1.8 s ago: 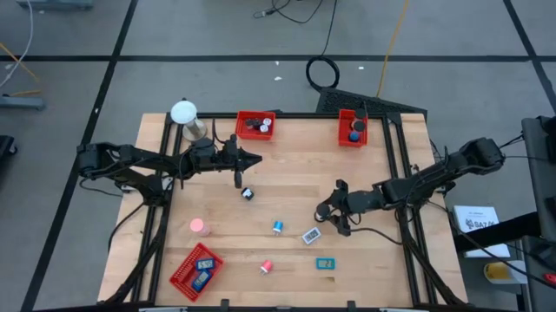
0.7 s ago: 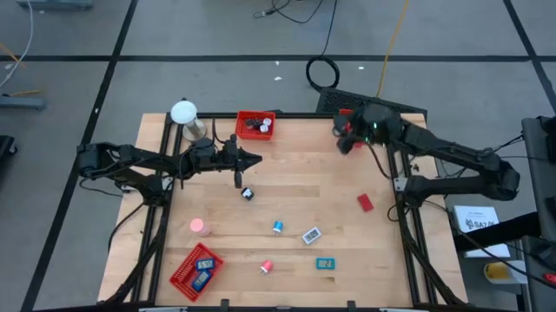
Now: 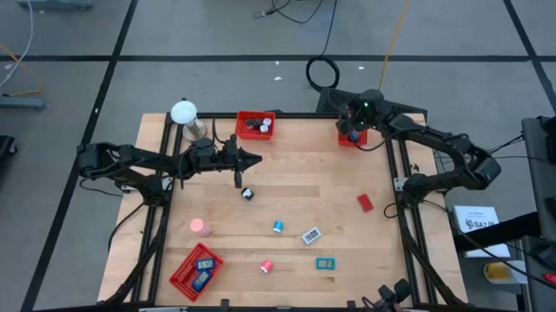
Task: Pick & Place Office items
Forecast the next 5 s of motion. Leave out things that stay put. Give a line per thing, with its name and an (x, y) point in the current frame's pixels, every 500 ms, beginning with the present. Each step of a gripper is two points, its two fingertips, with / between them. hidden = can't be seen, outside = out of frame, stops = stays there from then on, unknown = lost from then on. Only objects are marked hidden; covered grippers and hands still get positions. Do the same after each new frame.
robot's left gripper: (262, 158)/(262, 160) (262, 158)/(262, 160) (262, 158)/(262, 160) (262, 158)/(262, 160) (262, 158)/(262, 160) (262, 158)/(263, 159) (265, 156)/(265, 157) (265, 169)/(265, 171) (243, 182)/(246, 187) (259, 195)/(260, 210) (280, 214)/(274, 227)
robot's right gripper: (339, 113)/(347, 108) (341, 116)/(349, 111) (340, 118)/(348, 113) (341, 118)/(350, 113) (340, 116)/(352, 109) (340, 121)/(344, 118) (329, 152)/(329, 151) stops

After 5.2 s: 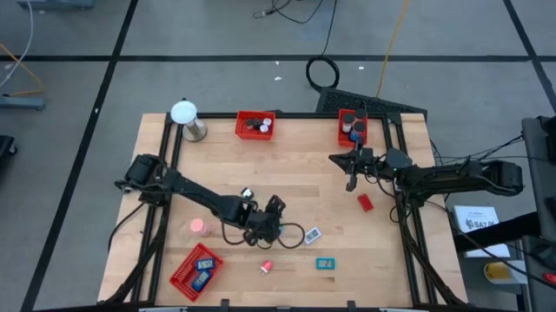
small blue bottle with white cap: hidden hidden hidden hidden hidden (284, 200) (285, 187) (284, 188) (283, 188) (281, 183) (279, 175)
robot's left gripper: (282, 216)/(274, 226) (290, 224)/(280, 232) (289, 225)/(283, 234) (287, 223)/(284, 235) (288, 223)/(287, 230) (287, 197)/(288, 204) (286, 185)/(287, 193) (286, 186)/(287, 193) (287, 185)/(288, 192) (273, 175)/(278, 194) (250, 174)/(254, 184)
robot's right gripper: (329, 156)/(329, 156) (329, 158)/(329, 158) (329, 158)/(329, 158) (330, 157)/(330, 157) (329, 158)/(329, 158) (319, 163)/(319, 162) (293, 188)/(294, 178) (288, 191)/(288, 182) (288, 187)/(288, 185) (286, 178)/(286, 176) (274, 167)/(274, 165)

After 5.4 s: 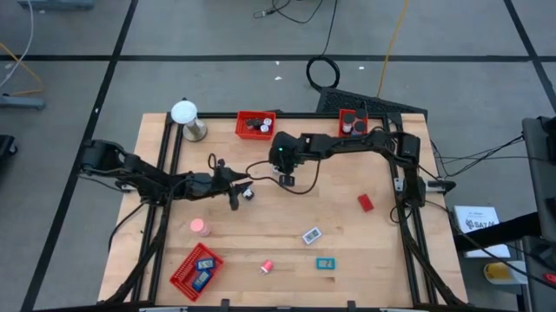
robot's left gripper: (251, 176)/(253, 182) (251, 177)/(253, 182) (254, 175)/(256, 180) (263, 166)/(266, 170) (269, 161)/(276, 168) (275, 158)/(287, 169) (273, 158)/(284, 167) (274, 163)/(283, 171) (276, 163)/(281, 168) (257, 136)/(263, 139) (253, 126)/(259, 129)
robot's right gripper: (276, 168)/(276, 166) (275, 169)/(275, 166) (272, 168)/(273, 160) (302, 168)/(302, 168) (316, 169)/(316, 169) stops

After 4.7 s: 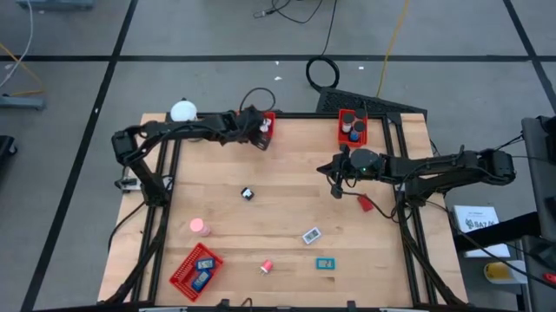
robot's left gripper: (254, 131)/(260, 134) (253, 127)/(259, 130) (253, 127)/(259, 130) (254, 127)/(260, 130) (255, 129)/(261, 131) (254, 127)/(263, 131) (263, 127)/(268, 132) (281, 166)/(281, 167) (288, 192)/(288, 192) (281, 192)/(281, 194) (281, 192)/(281, 194)
robot's right gripper: (317, 169)/(317, 169) (317, 169)/(317, 169) (317, 169)/(317, 169) (317, 169)/(317, 169) (317, 169)/(317, 169) (317, 169)/(317, 169) (317, 169)/(317, 169) (317, 169)/(317, 169) (316, 170)/(316, 170) (315, 181)/(315, 181) (325, 223)/(324, 212)

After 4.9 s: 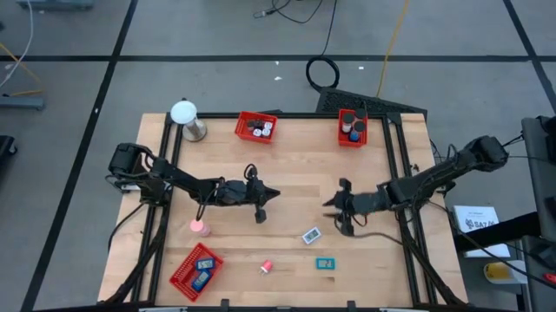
small white box: (311, 235) (311, 235) (311, 235) (303, 222) (294, 209) (291, 203) (289, 198) (289, 199) (264, 206) (229, 230) hidden
robot's left gripper: (281, 192)/(281, 194) (281, 192)/(281, 194) (281, 192)/(281, 194) (281, 194)/(281, 195) (276, 203)/(276, 211) (279, 191)/(280, 208) (289, 192)/(289, 210) (290, 194)/(290, 205) (272, 195)/(273, 206) (235, 224)/(236, 234) (203, 247)/(205, 256)
robot's right gripper: (323, 215)/(323, 206) (321, 239)/(317, 226) (317, 241)/(312, 229) (313, 235)/(311, 226) (296, 212)/(296, 204) (292, 204)/(292, 195) (293, 205)/(292, 195) (293, 208)/(292, 197) (292, 205)/(293, 190) (293, 200)/(293, 199) (293, 199)/(293, 199)

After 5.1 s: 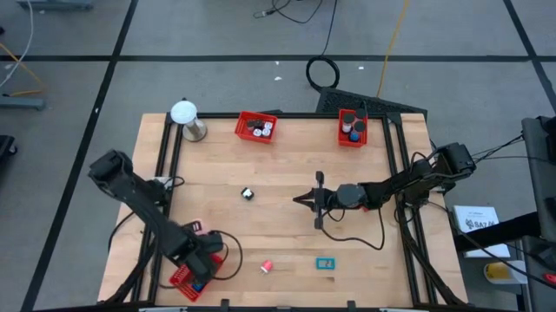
small black bottle with white cap: (248, 193) (248, 193) (248, 193) (248, 193) (248, 193) (248, 193) hidden (248, 186) (247, 181) (246, 183) (246, 186)
robot's left gripper: (202, 249)/(204, 258) (202, 250)/(205, 262) (225, 244)/(226, 252) (255, 223)/(255, 224) (266, 188)/(266, 189) (264, 183)/(264, 183) (261, 193)/(261, 194) (242, 192)/(244, 202) (242, 177)/(247, 191) (245, 173)/(246, 188) (246, 185)/(244, 199)
robot's right gripper: (293, 199)/(293, 199) (293, 199)/(293, 199) (293, 198)/(293, 198) (296, 195)/(296, 195) (302, 189)/(302, 189) (307, 187)/(307, 187) (310, 190)/(310, 190) (309, 193)/(309, 192) stops

